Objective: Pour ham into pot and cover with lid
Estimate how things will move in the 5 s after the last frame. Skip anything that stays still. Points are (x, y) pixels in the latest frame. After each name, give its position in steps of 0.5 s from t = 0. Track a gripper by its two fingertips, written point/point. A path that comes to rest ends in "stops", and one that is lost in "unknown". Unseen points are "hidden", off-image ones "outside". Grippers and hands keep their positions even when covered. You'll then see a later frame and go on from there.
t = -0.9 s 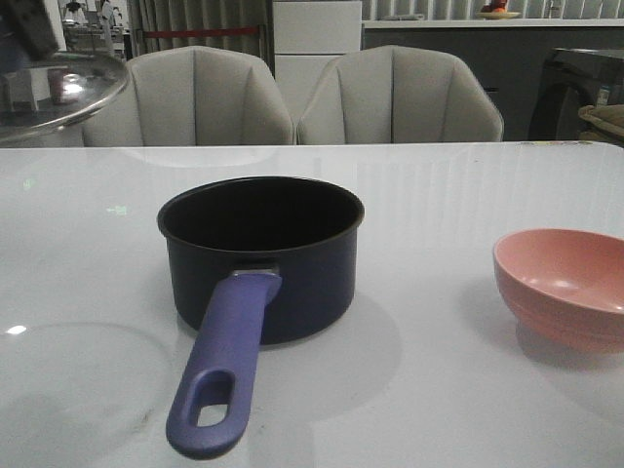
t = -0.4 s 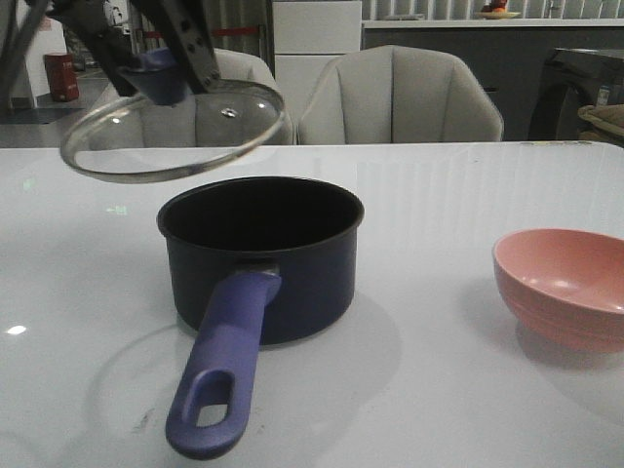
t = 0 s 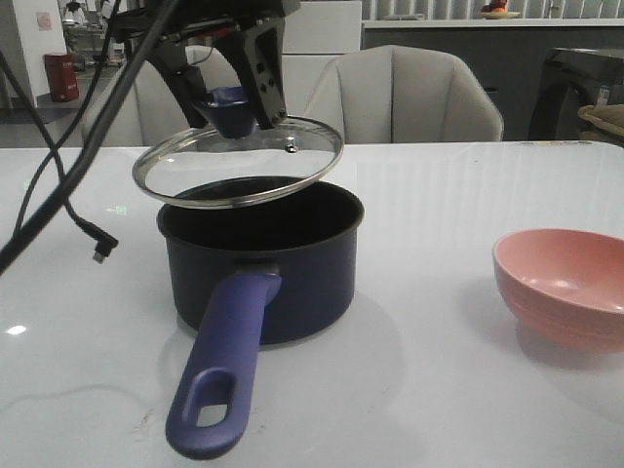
glass lid with blue knob: (238, 157) (255, 176) (256, 190) (256, 198) (257, 199) stops
black robot gripper: (200, 125)/(273, 125) (220, 148)/(290, 150) (222, 159)/(292, 164) (222, 166)/(293, 173) (221, 166)/(295, 172) (220, 165)/(299, 170) (224, 142)/(306, 148) (193, 50)/(278, 51) outside outside outside

